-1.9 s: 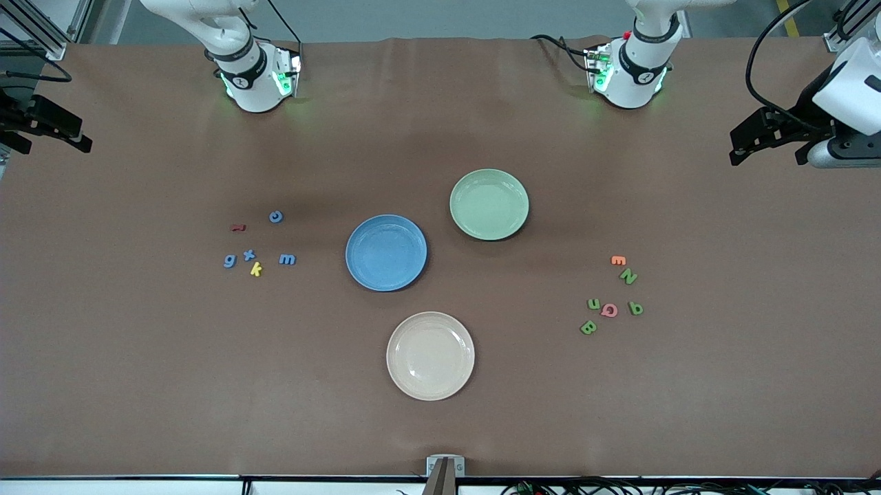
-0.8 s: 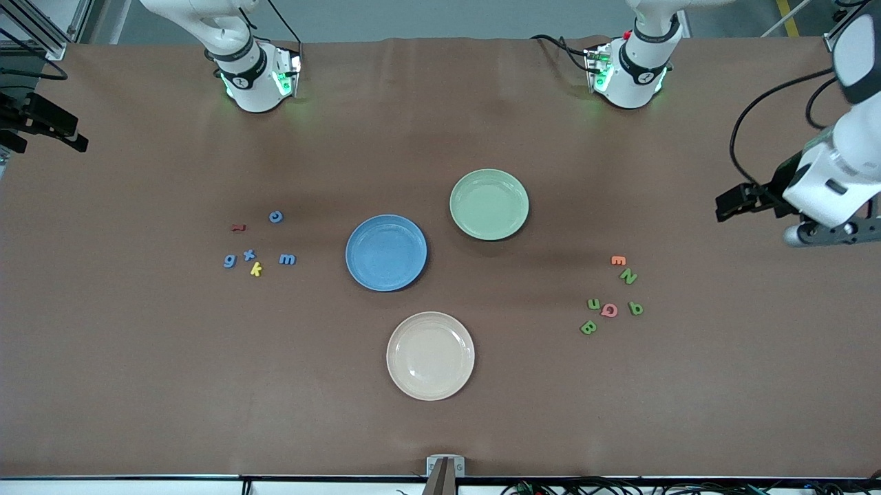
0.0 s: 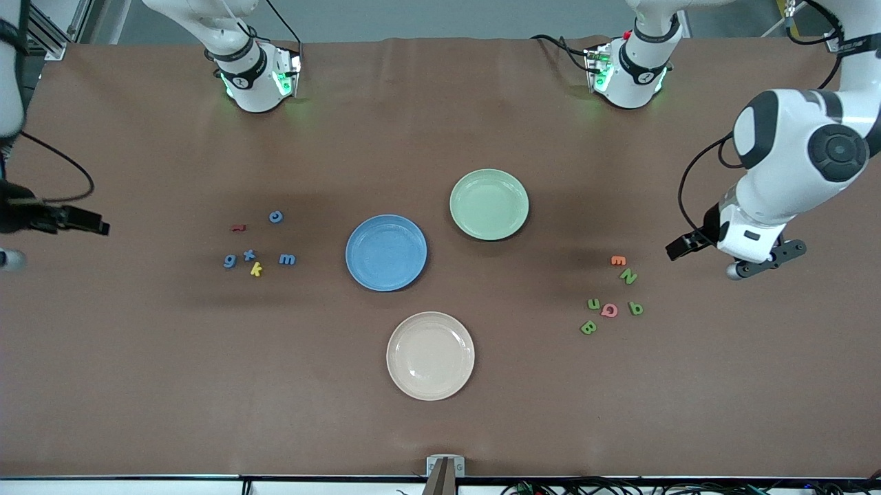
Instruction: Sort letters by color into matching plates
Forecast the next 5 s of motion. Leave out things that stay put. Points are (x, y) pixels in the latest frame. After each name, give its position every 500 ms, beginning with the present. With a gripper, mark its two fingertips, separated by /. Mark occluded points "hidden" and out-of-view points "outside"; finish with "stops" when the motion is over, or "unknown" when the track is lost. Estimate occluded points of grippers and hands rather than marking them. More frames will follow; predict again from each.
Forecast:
robot's left gripper: (672, 256)/(710, 240) (649, 271)/(677, 251) (630, 276)/(652, 257) (626, 278)/(647, 260) (625, 282)/(644, 264) (624, 281)/(641, 265) (625, 280)/(637, 268) (626, 279)/(635, 271) (633, 283)/(642, 274) (612, 272)/(623, 264) (563, 250)/(574, 242)
robot's right gripper: (60, 230)/(107, 231) (108, 270)/(146, 272) (165, 279)/(195, 278) (195, 270)/(222, 271) (207, 268)/(231, 269) (213, 266)/(236, 267) (216, 266)/(239, 267) (217, 264)/(239, 265) (218, 263)/(237, 264) (226, 261)/(235, 261) (230, 260)/(240, 260)

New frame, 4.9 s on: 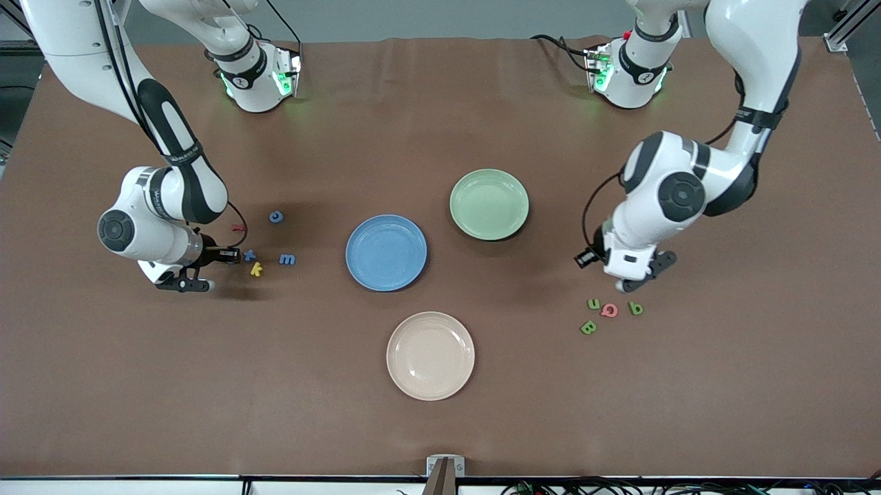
robot's left gripper: (580, 259)/(591, 251) (529, 226)/(539, 218) (507, 204)/(517, 196) (507, 198)/(517, 191) (497, 208)/(517, 191) (525, 250)/(552, 226) (580, 279)/(610, 257) (583, 291)/(609, 282) (582, 296)/(604, 290) stops
robot's right gripper: (228, 259)/(238, 259) (272, 262)/(282, 265) (344, 254)/(354, 258) (360, 263)/(369, 268) (356, 262)/(378, 273) (324, 267)/(357, 283) (248, 276)/(286, 275) (222, 271)/(256, 261) (225, 262)/(254, 251) (233, 260)/(259, 250) (237, 258)/(260, 249)

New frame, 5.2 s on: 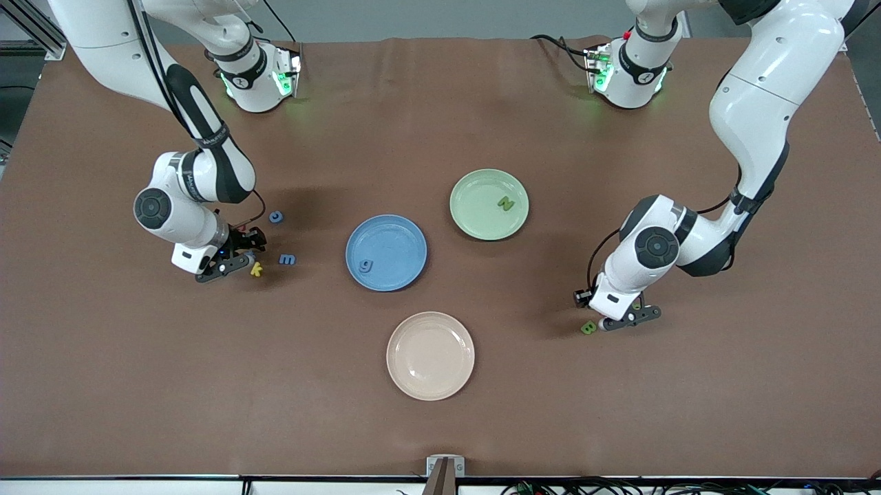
blue letter x: (249, 254) (249, 254) hidden hidden hidden hidden hidden hidden (388, 272) stops
robot's left gripper: (584, 301)/(604, 296) (586, 304)/(602, 299) (591, 305)/(601, 302) (574, 293)/(583, 290) (517, 245)/(525, 239) (492, 216)/(500, 210) (498, 205)/(505, 199) (501, 202)/(509, 196) (504, 202)/(512, 196) (502, 209)/(517, 195) (489, 228)/(514, 204)
robot's right gripper: (239, 257)/(262, 248) (240, 257)/(262, 248) (242, 257)/(255, 252) (245, 256)/(253, 253) (280, 250)/(288, 248) (351, 249)/(360, 249) (385, 266)/(394, 267) (377, 266)/(406, 271) (337, 274)/(372, 284) (281, 274)/(319, 282) (255, 272)/(292, 276)

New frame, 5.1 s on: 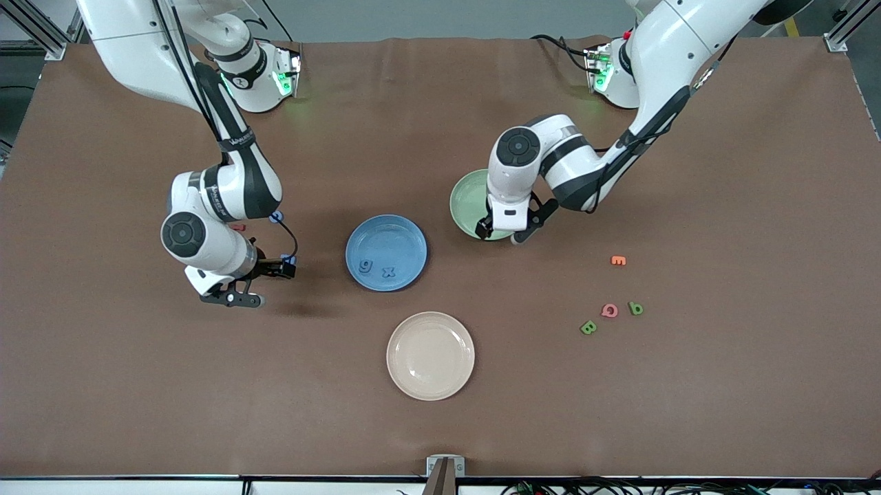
blue letter m: (286, 258) (286, 258) hidden hidden hidden hidden hidden hidden hidden (409, 253) (409, 253)
robot's left gripper: (489, 233)/(514, 208) (530, 273)/(560, 251) (577, 312)/(604, 293) (581, 334)/(601, 319) (583, 337)/(602, 323) (584, 337)/(602, 323) (583, 335)/(600, 321) (585, 332)/(596, 324) (582, 318)/(593, 310) (568, 282)/(579, 274) (543, 237)/(554, 229)
robot's right gripper: (252, 272)/(288, 275) (257, 268)/(291, 270) (270, 267)/(304, 267) (272, 263)/(303, 263) (276, 260)/(301, 260) (281, 259)/(296, 259) (300, 254)/(314, 255) (360, 241)/(375, 244) (402, 244)/(416, 249) (395, 245)/(419, 254) (348, 239)/(384, 249)

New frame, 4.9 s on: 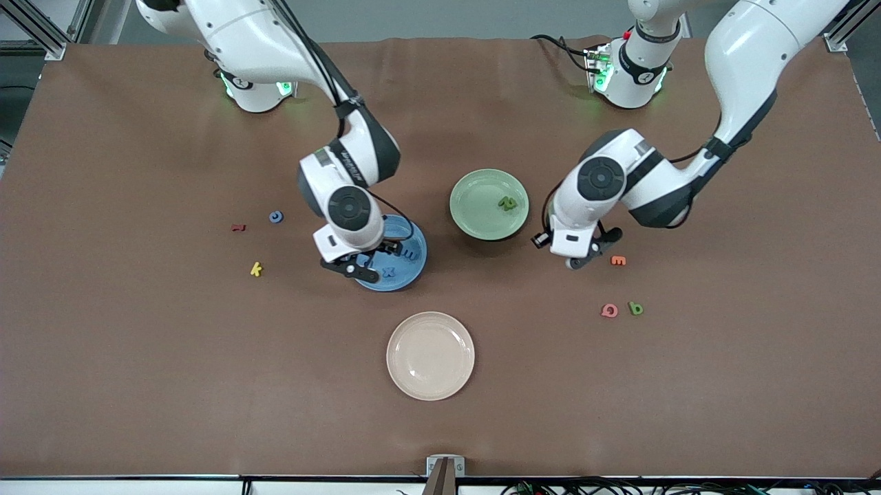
robot's left gripper: (548, 240)/(559, 232) (518, 221)/(528, 213) (510, 212)/(519, 203) (508, 205)/(517, 197) (509, 206)/(518, 198) (508, 205)/(517, 197) (503, 208)/(522, 192) (497, 232)/(521, 208) (534, 274)/(561, 249) (618, 307)/(650, 288) (632, 315)/(658, 305)
robot's right gripper: (356, 239)/(391, 250) (290, 234)/(326, 239) (261, 230)/(296, 231) (252, 226)/(285, 226) (253, 221)/(286, 221) (258, 219)/(287, 218) (265, 220)/(283, 220) (268, 220)/(280, 220) (289, 220)/(301, 221) (344, 228)/(357, 231) (381, 243)/(393, 248)

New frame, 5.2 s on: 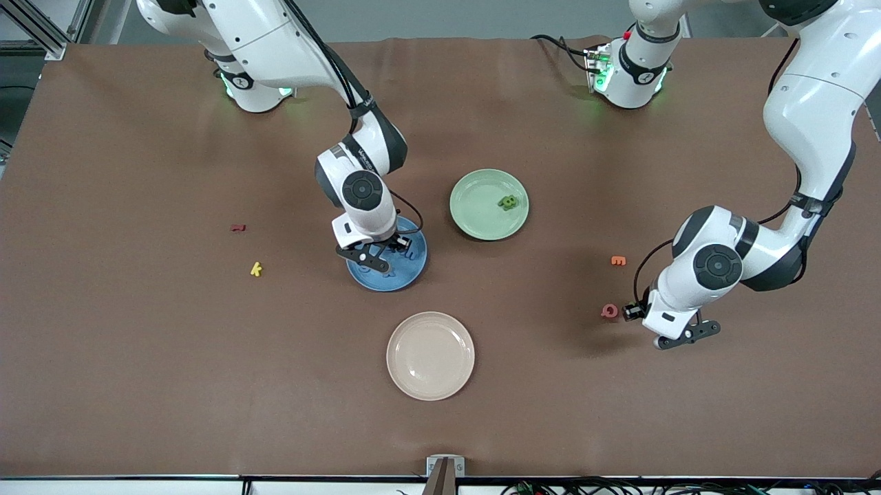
robot's left gripper: (632, 314)/(654, 306) (629, 311)/(649, 304) (632, 311)/(651, 303) (632, 310)/(650, 303) (632, 309)/(647, 302) (634, 308)/(643, 304) (627, 307)/(637, 303) (589, 283)/(599, 278) (543, 245)/(552, 239) (520, 221)/(529, 215) (510, 208)/(518, 202)
robot's right gripper: (383, 243)/(395, 248) (384, 236)/(397, 241) (373, 233)/(405, 247) (291, 261)/(330, 267) (160, 261)/(206, 263) (109, 237)/(159, 242) (96, 230)/(146, 236) (73, 228)/(123, 234) (55, 229)/(106, 237) (65, 218)/(114, 226) (68, 210)/(117, 217)

